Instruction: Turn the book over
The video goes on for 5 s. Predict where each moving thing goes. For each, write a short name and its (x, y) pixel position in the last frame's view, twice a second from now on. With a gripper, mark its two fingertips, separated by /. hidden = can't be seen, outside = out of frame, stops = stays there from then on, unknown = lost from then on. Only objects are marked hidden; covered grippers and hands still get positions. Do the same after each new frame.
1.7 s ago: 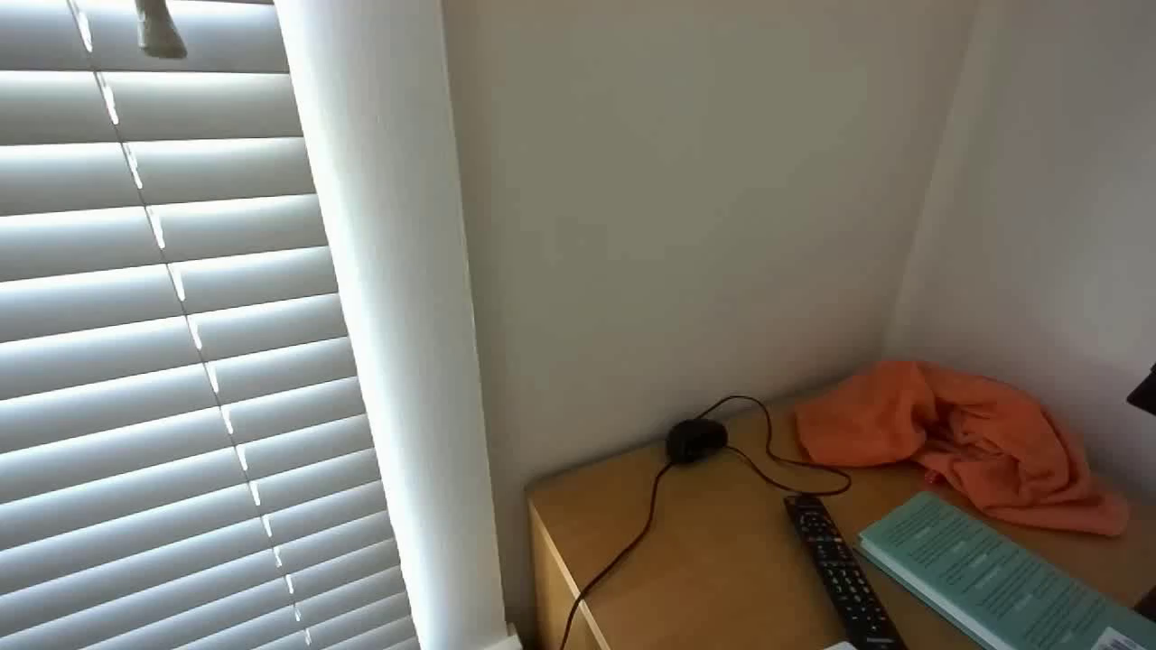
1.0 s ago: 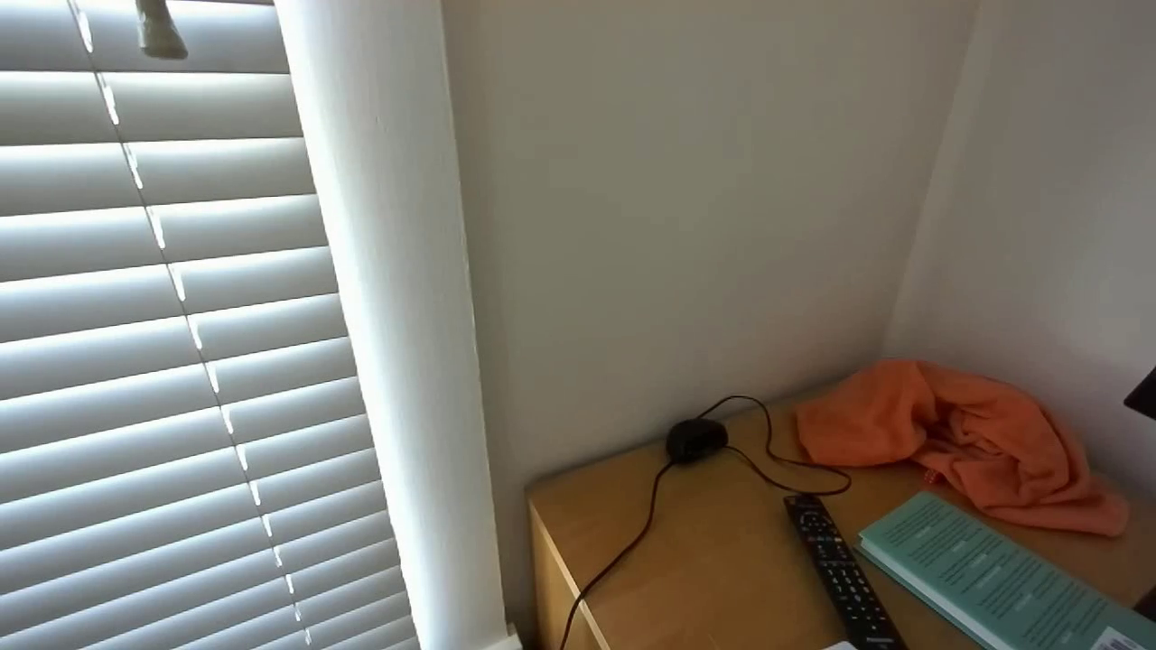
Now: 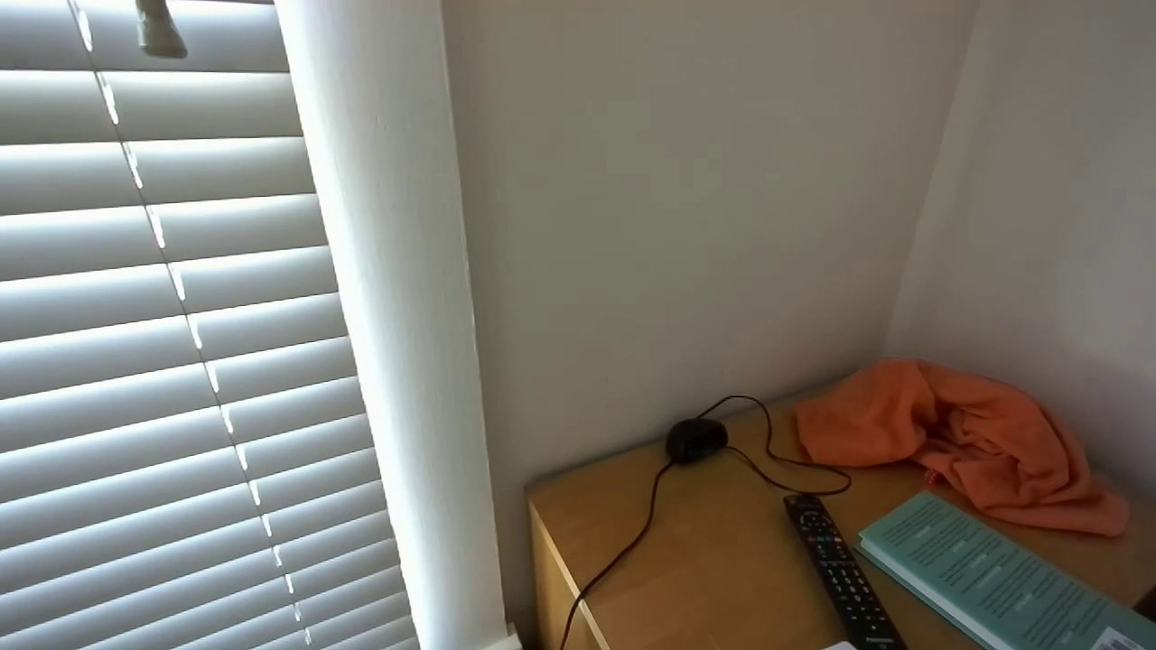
teal book: (1006, 587) (1006, 587) (1006, 587) (1006, 587) (1006, 587) (1006, 587) (1005, 585) (1001, 578) (995, 560) (992, 536) (999, 530)
gripper: outside outside outside outside outside outside/(1140, 644) outside/(1128, 648) outside/(1131, 638) (1132, 625)/(1117, 611) (1127, 579)/(1104, 573) (1146, 568)/(1120, 569)

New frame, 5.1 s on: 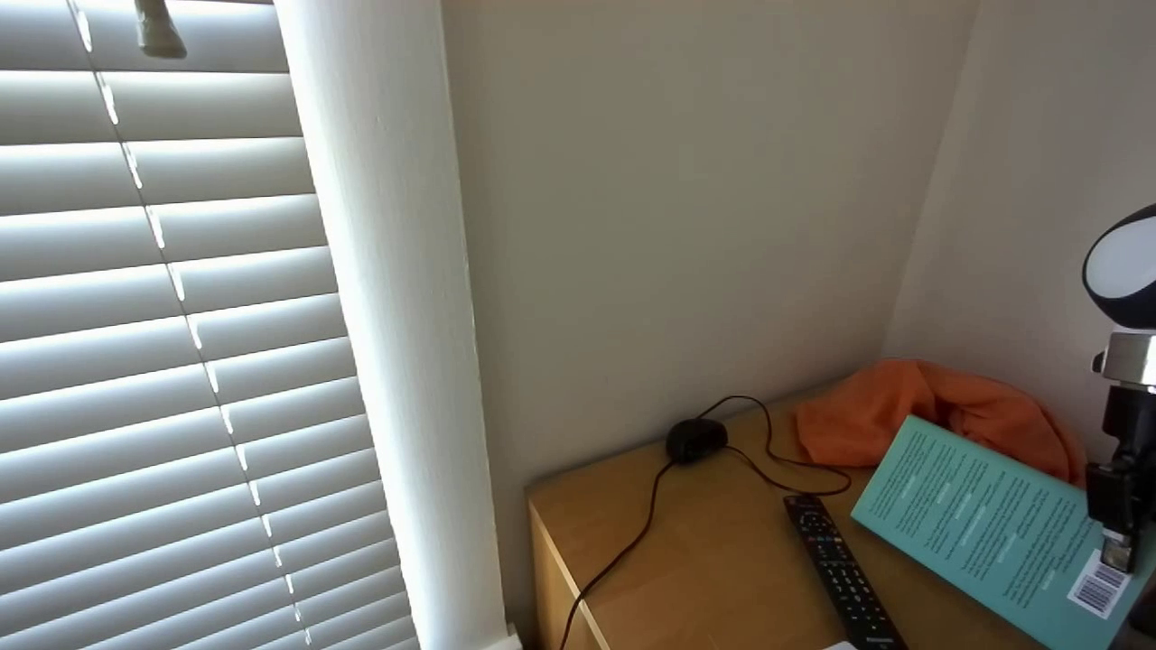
teal book: (1001, 529) (1000, 521) (998, 516) (995, 512) (990, 504) (996, 504) (999, 505) (995, 507) (989, 503) (984, 497) (979, 506)
gripper: (1147, 568)/(1121, 569) (1144, 534)/(1121, 544) (1139, 544)/(1115, 559) (1111, 547)/(1086, 563) (1106, 530)/(1083, 551) (1121, 529)/(1096, 553) (1127, 524)/(1102, 549) (1117, 522)/(1094, 549) (1104, 539)/(1081, 564) (1095, 540)/(1075, 558) (1084, 544)/(1063, 562)

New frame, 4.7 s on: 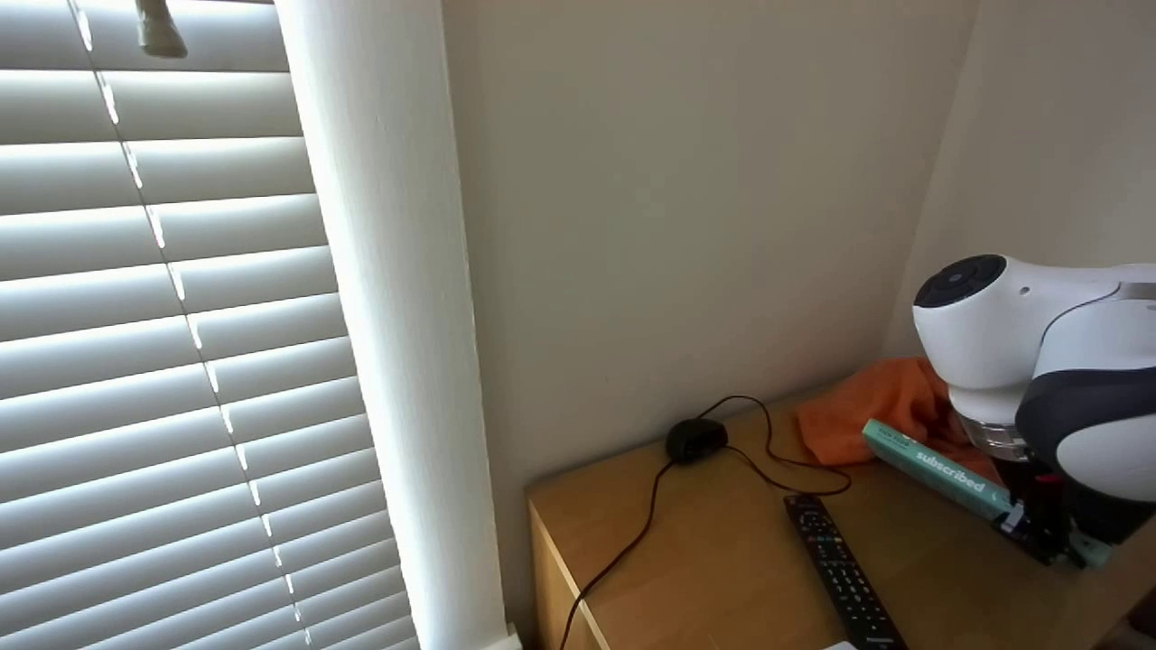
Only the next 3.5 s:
teal book: (983, 495) (977, 512) (971, 530) (966, 543) stops
gripper: (1091, 541)/(1071, 559) (1080, 548)/(1056, 569) (1065, 579)/(1039, 603) (1046, 545)/(992, 591) (1043, 480)/(995, 523) (1075, 423)/(1026, 459) (1121, 412)/(1068, 447) (1130, 405)/(1076, 439)

